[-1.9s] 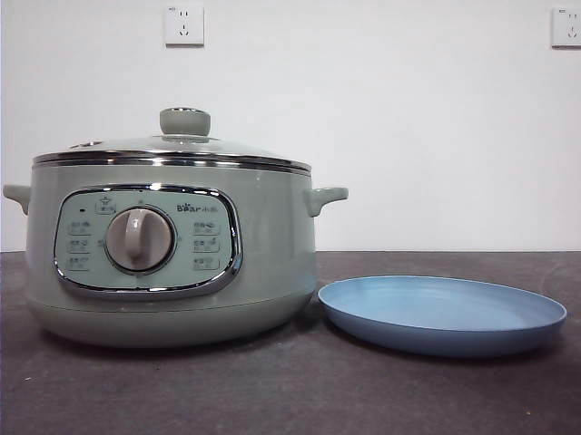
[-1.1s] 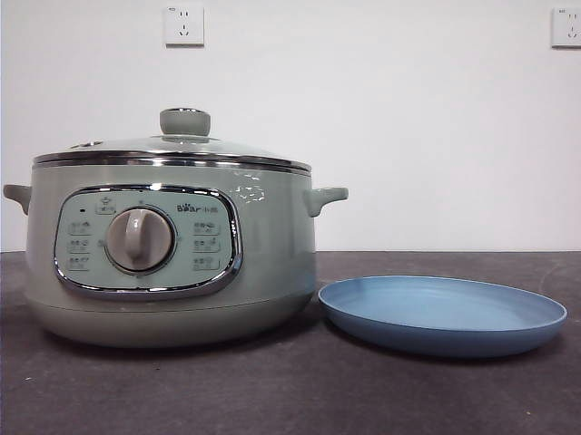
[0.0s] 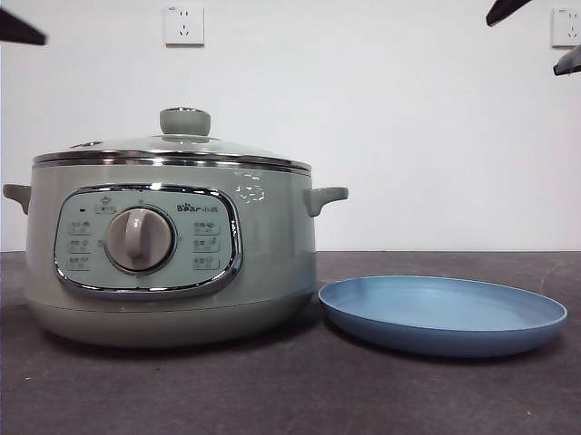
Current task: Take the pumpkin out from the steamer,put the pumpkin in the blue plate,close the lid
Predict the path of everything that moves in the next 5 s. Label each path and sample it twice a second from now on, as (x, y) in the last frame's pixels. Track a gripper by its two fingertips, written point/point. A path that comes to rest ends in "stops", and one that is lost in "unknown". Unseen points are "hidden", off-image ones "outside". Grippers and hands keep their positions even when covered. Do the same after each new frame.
glass lid with knob: (172, 148) (172, 148) (172, 148) (172, 148) (150, 91) (130, 42) hidden hidden (41, 2) (56, 9) (65, 11)
orange pumpkin: hidden hidden hidden hidden hidden hidden hidden hidden hidden (400, 88) (428, 214)
left gripper: (45, 40)/(68, 0) (149, 71)/(199, 39) (161, 118)/(214, 99) (166, 134)/(214, 124) (141, 71)/(182, 64) (118, 16)/(156, 11) outside outside outside outside outside
right gripper: (488, 23)/(556, 72) (488, 23)/(556, 72) (490, 27)/(557, 77) (490, 29)/(557, 79) (500, 38)/(534, 62) (438, 46)/(443, 47) (253, 70)/(290, 79) (128, 174)/(211, 179) (162, 237)/(222, 247) (361, 101)/(429, 79) (384, 227)/(458, 208)

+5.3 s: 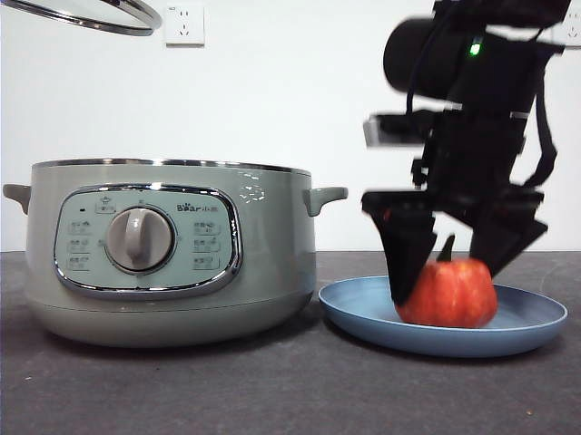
glass lid with knob: (71, 12) (83, 22) (132, 79) (178, 146) (173, 147) stops
left gripper: outside outside outside (172, 129)/(215, 123) (165, 131)/(210, 127) (144, 92)/(185, 85) (107, 14)/(139, 3) outside outside outside outside
right gripper: (399, 304)/(476, 286) (388, 255)/(481, 248) (401, 104)/(493, 120) (427, 47)/(521, 71) (432, 54)/(527, 77) (447, 42)/(524, 60) (473, 18)/(517, 29) outside outside outside outside

